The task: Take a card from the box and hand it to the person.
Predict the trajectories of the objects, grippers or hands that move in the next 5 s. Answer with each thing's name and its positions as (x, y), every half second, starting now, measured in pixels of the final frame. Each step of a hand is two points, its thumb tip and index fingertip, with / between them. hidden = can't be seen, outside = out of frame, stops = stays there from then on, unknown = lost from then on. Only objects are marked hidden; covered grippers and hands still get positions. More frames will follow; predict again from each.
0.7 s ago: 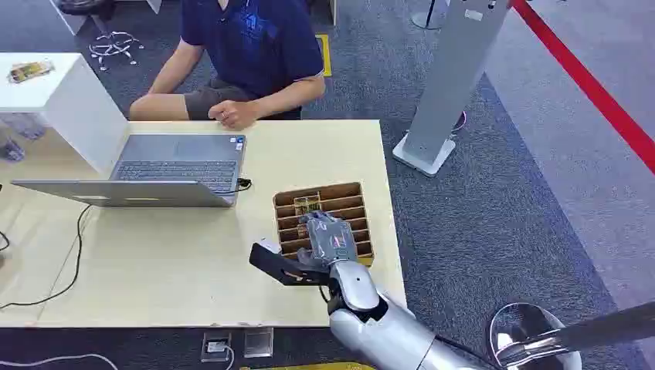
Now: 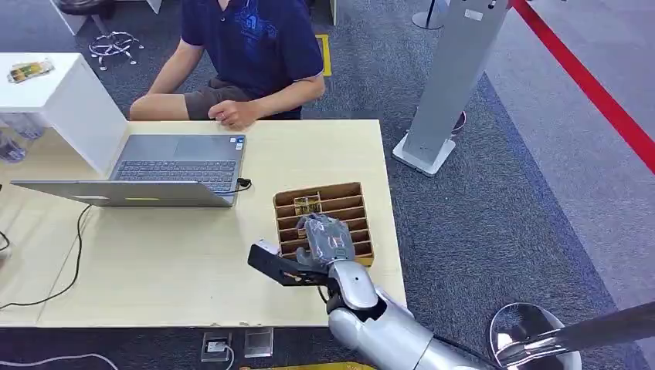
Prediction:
small card: (309, 232) (309, 232) (309, 232) (309, 232) (309, 232) (310, 233) (311, 227) (298, 195) (286, 162) (278, 151) (278, 166)
robot hand: (300, 247)/(300, 222) (300, 244)/(301, 220) (301, 241)/(302, 218) (303, 237)/(304, 217) (306, 236)/(306, 220) (308, 238)/(308, 225) (307, 231)/(307, 221) (296, 198)/(295, 189) (285, 166)/(283, 156) (278, 156)/(275, 145) (276, 170)/(272, 157)
human hand on the right: (210, 112)/(216, 119) (210, 112)/(216, 119) (210, 112)/(216, 119) (210, 112)/(216, 119) (210, 112)/(216, 119) (210, 112)/(216, 119) (214, 113)/(219, 121) (236, 116)/(234, 134) (257, 120)/(250, 147) (266, 137)/(262, 160) (260, 159)/(266, 169)

